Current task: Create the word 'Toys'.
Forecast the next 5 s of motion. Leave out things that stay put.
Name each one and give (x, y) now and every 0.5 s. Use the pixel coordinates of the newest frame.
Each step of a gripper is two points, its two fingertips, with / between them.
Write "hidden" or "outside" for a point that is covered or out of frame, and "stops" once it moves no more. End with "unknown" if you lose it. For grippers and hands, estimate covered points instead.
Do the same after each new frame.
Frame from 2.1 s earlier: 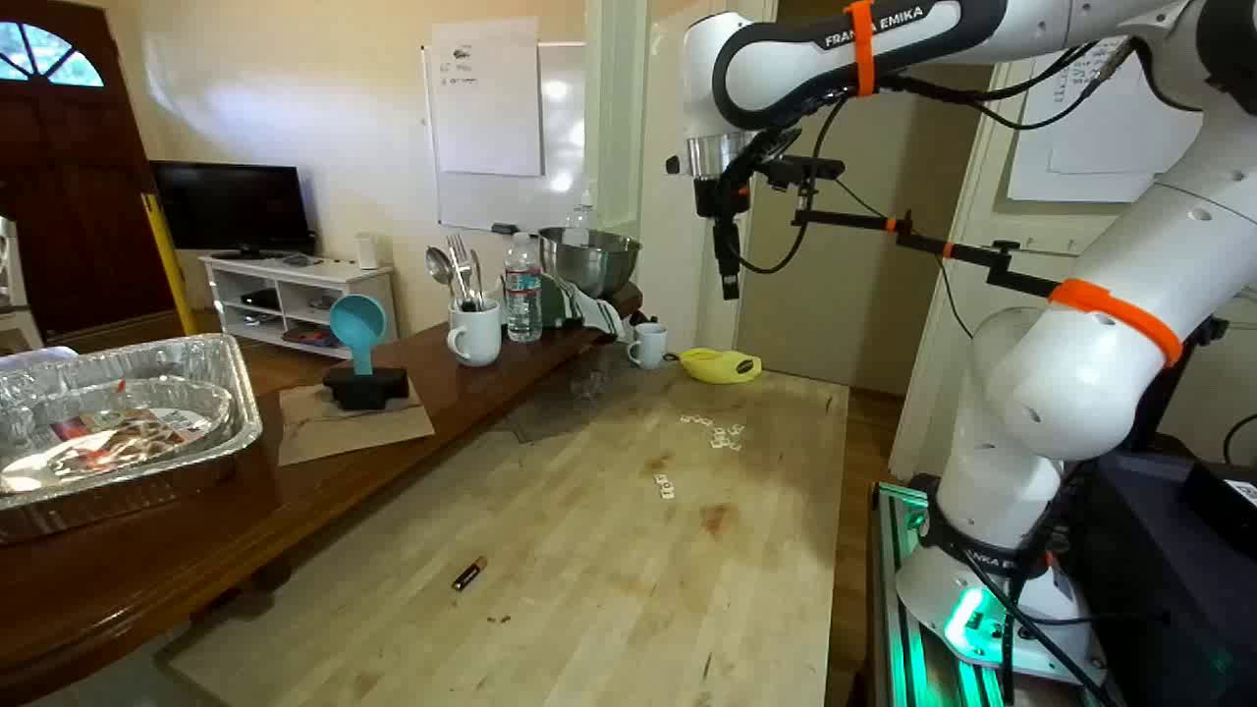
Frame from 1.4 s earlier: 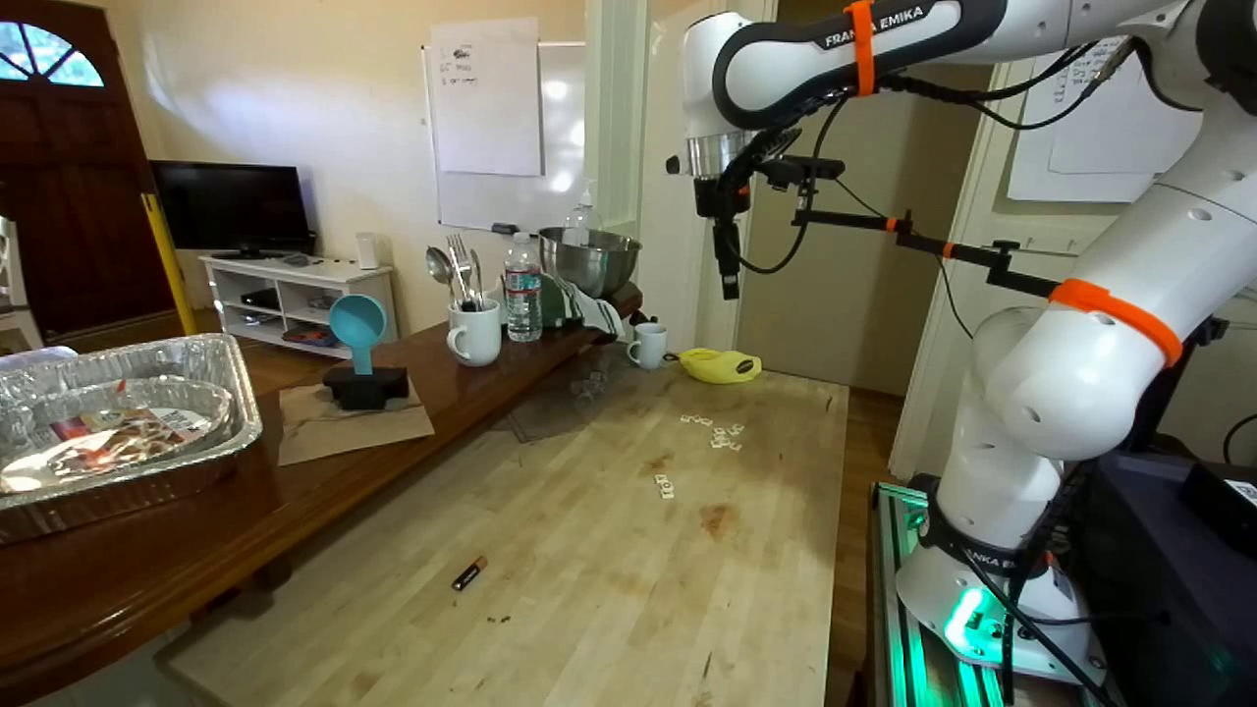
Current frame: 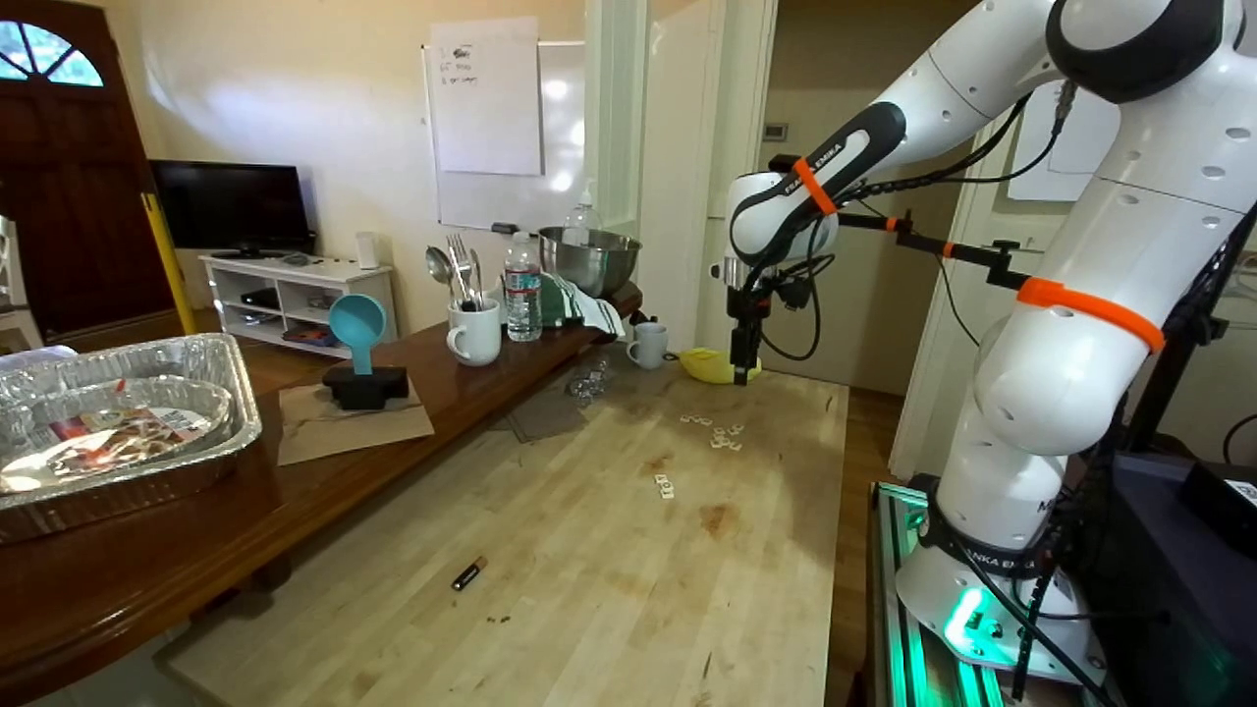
gripper: (750, 368)/(742, 385) (740, 375)/(733, 393) (724, 396)/(719, 410) (707, 405)/(706, 409) (702, 410)/(702, 410) (703, 417)/(703, 417) (704, 417)/(704, 417) (705, 417)/(705, 417) (704, 417)/(704, 417) (700, 422)/(700, 422) (690, 429)/(690, 429)

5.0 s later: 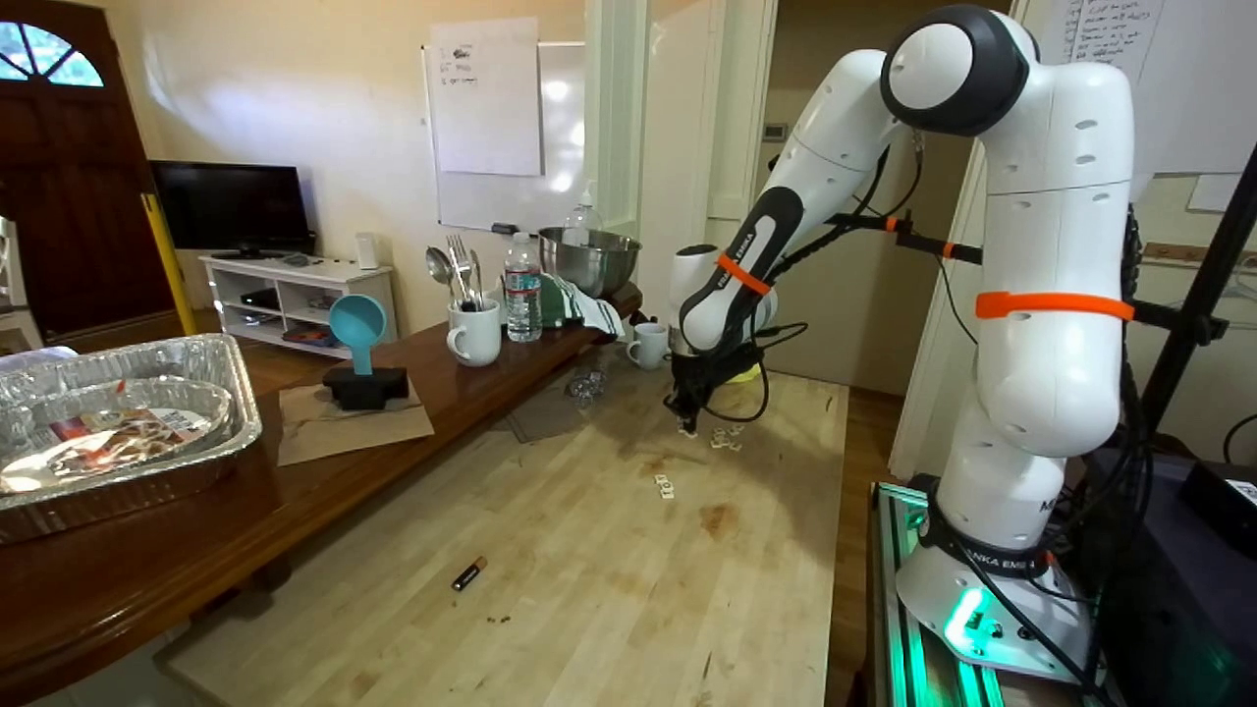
small white letter tile: (687, 434) (684, 436) (681, 444) (680, 448) (680, 448) (680, 448) (679, 448) (678, 449) (676, 453) (673, 458) (665, 466)
gripper: (690, 429)/(690, 429) (688, 431)/(687, 431) (679, 441)/(679, 441) (677, 441)/(677, 441) (677, 433)/(677, 433) (683, 438)/(683, 438) (686, 445)/(686, 445) (685, 445)/(685, 445) (684, 447)/(683, 448) (682, 455)/(682, 455) (675, 464)/(674, 465)

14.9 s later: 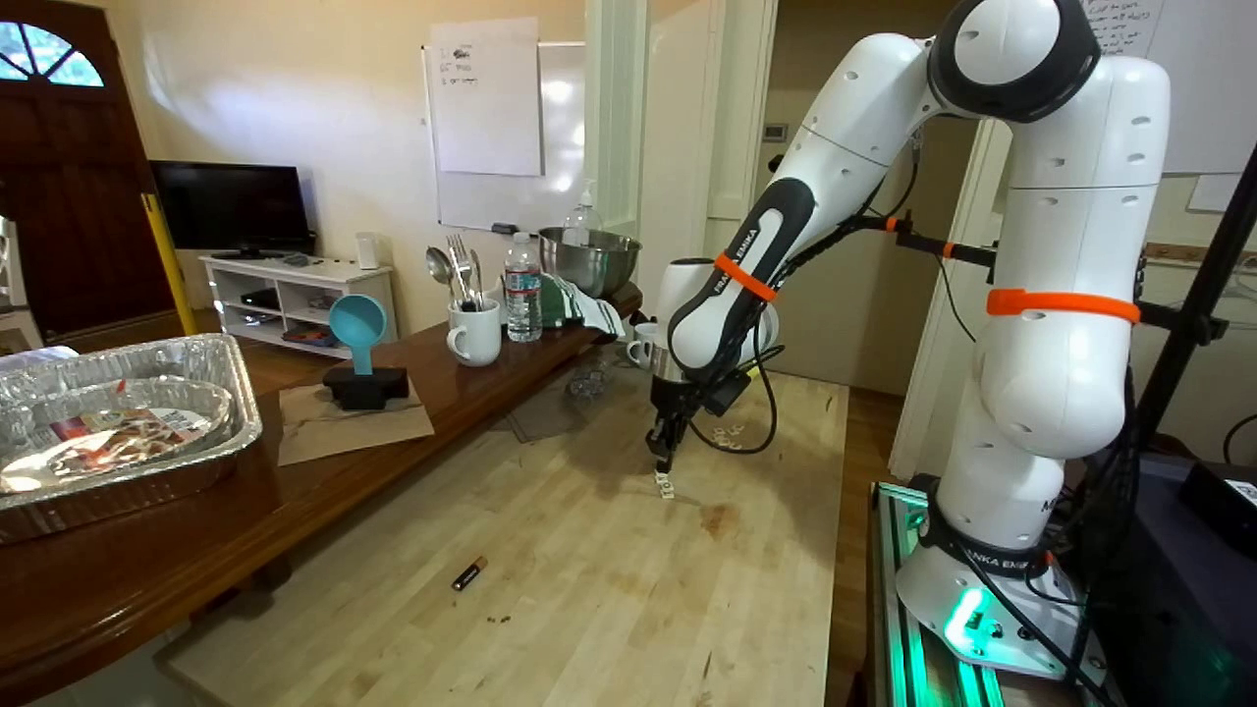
gripper: (664, 470)/(664, 470) (664, 471)/(664, 471) (666, 472)/(666, 472) (667, 468)/(667, 469) (676, 465)/(673, 474) (671, 451)/(671, 477) (669, 447)/(673, 477) (669, 445)/(675, 476) (670, 442)/(679, 472) (671, 435)/(679, 465) (669, 429)/(679, 459)

